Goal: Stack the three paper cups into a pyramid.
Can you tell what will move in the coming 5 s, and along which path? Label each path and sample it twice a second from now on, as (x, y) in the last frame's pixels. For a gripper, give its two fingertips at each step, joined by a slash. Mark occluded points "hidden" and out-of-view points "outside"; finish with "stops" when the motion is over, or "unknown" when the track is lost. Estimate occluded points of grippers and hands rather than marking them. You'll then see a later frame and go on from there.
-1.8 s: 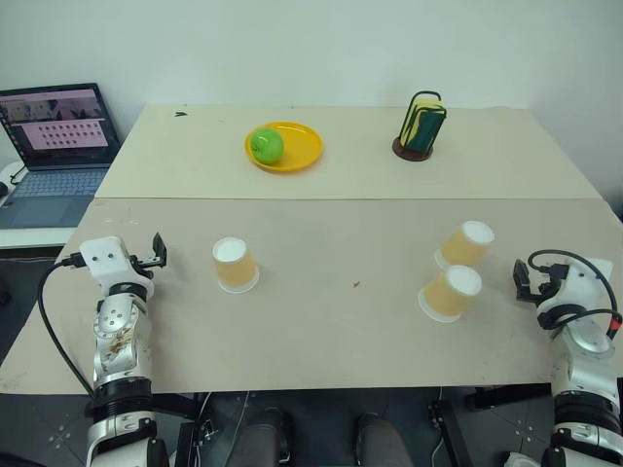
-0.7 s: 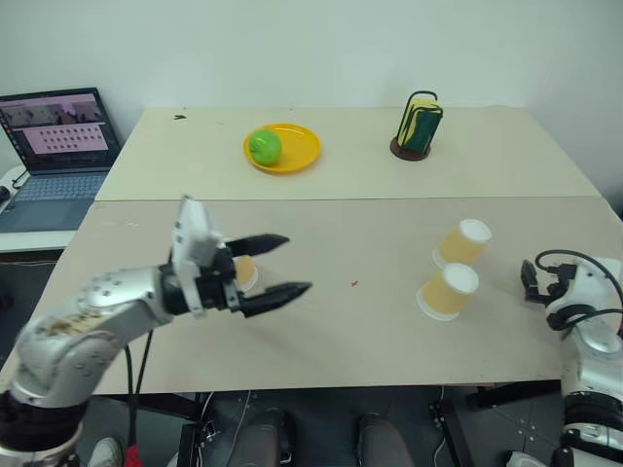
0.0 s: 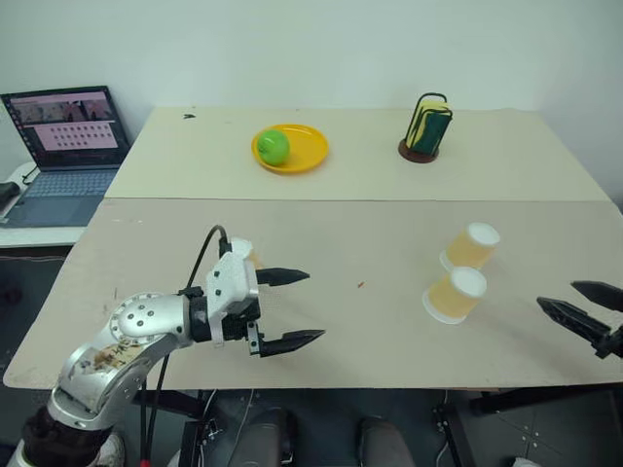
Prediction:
yellow and white paper cup: (452, 294) (452, 294) (452, 294) (455, 289) (410, 266) (355, 257) (341, 266) stops
left gripper: (311, 275)/(326, 332) (303, 279)/(320, 333) (295, 282)/(313, 335) (294, 280)/(313, 333) (294, 276)/(314, 329) (293, 276)/(314, 328) (292, 277)/(314, 329) (292, 276)/(315, 327) (294, 272)/(317, 324) stops
right gripper: (536, 299)/(570, 283) (501, 297)/(532, 278) (466, 295)/(494, 273) (450, 289)/(478, 268) (406, 271)/(432, 244) (351, 265)/(372, 232) (337, 273)/(354, 239) (343, 276)/(360, 241) (377, 270)/(394, 239) (455, 221)/(487, 199) (504, 222)/(546, 212)

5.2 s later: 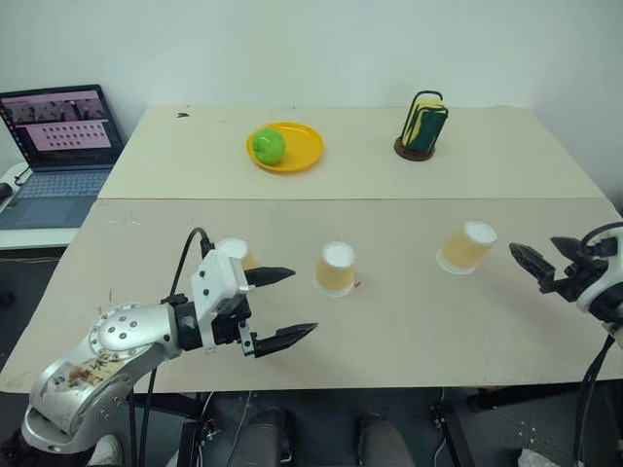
yellow and white paper cup: (468, 249) (468, 249) (468, 249) (460, 248) (429, 242) (393, 279) (388, 276) (384, 274) (381, 271) (379, 270) (376, 270)
right gripper: (509, 244)/(550, 238) (480, 245)/(517, 240) (463, 238)/(499, 231) (451, 233)/(480, 223) (422, 233)/(445, 208) (386, 275)/(397, 245) (382, 270)/(392, 243) (377, 270)/(387, 244) (373, 266)/(384, 240) (371, 266)/(381, 239) (367, 266)/(377, 239)

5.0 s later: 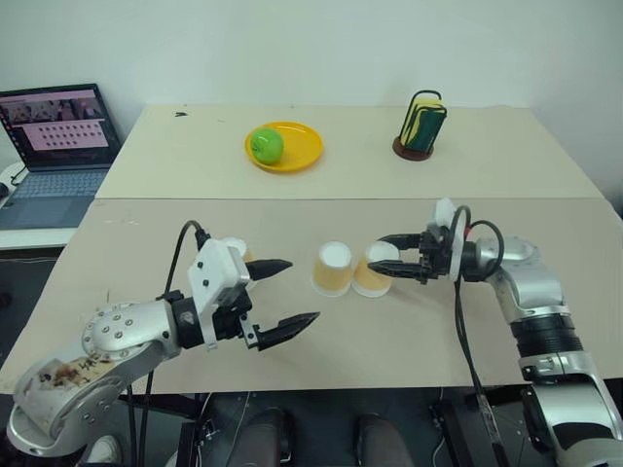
yellow and white paper cup: (376, 270) (377, 269) (378, 272) (382, 275) (382, 276) (387, 277) stops
yellow and white paper cup: (237, 265) (237, 265) (237, 265) (237, 265) (239, 264) (244, 262) (248, 260) (248, 260) (248, 260) (247, 257) (297, 154)
left gripper: (293, 264)/(320, 312) (295, 260)/(323, 309) (293, 267)/(320, 315) (289, 265)/(317, 313) (268, 255)/(301, 295) (235, 252)/(274, 278) (213, 243)/(256, 260) (228, 227)/(270, 242) (225, 232)/(266, 247) (231, 230)/(262, 240) (282, 110)/(318, 139)
right gripper: (367, 266)/(377, 239) (366, 271)/(383, 239) (379, 282)/(396, 250) (412, 287)/(424, 256) (450, 291)/(455, 244) (430, 295)/(439, 248) (414, 296)/(425, 251) (414, 293)/(426, 249) (414, 290)/(427, 248) (414, 291)/(428, 249) (423, 290)/(442, 251)

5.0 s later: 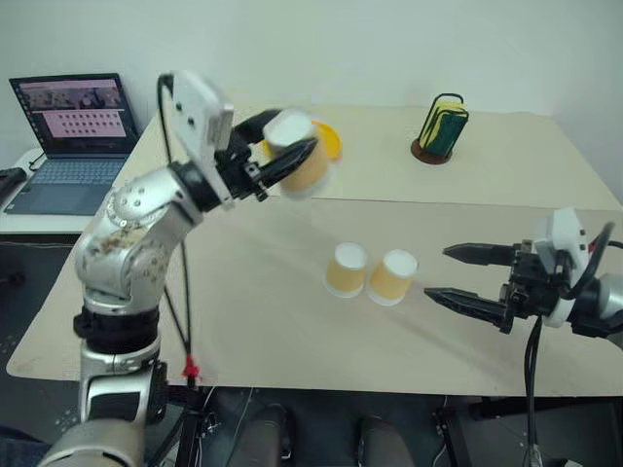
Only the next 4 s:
yellow and white paper cup: (297, 154) (388, 197) (386, 228) (384, 231) (383, 235) (383, 237) (378, 237) (374, 236) (372, 235)
left gripper: (282, 110)/(318, 139) (378, 156)/(405, 178) (391, 190)/(408, 219) (391, 193)/(405, 226) (391, 196)/(403, 232) (389, 197)/(400, 236) (318, 192)/(341, 218) (247, 186)/(282, 199) (187, 189)/(231, 192)
right gripper: (423, 290)/(442, 251) (435, 289)/(461, 254) (435, 282)/(464, 249) (436, 279)/(466, 246) (437, 275)/(467, 242) (439, 270)/(468, 237) (448, 258)/(481, 233) (457, 246)/(494, 228) (458, 235)/(497, 222)

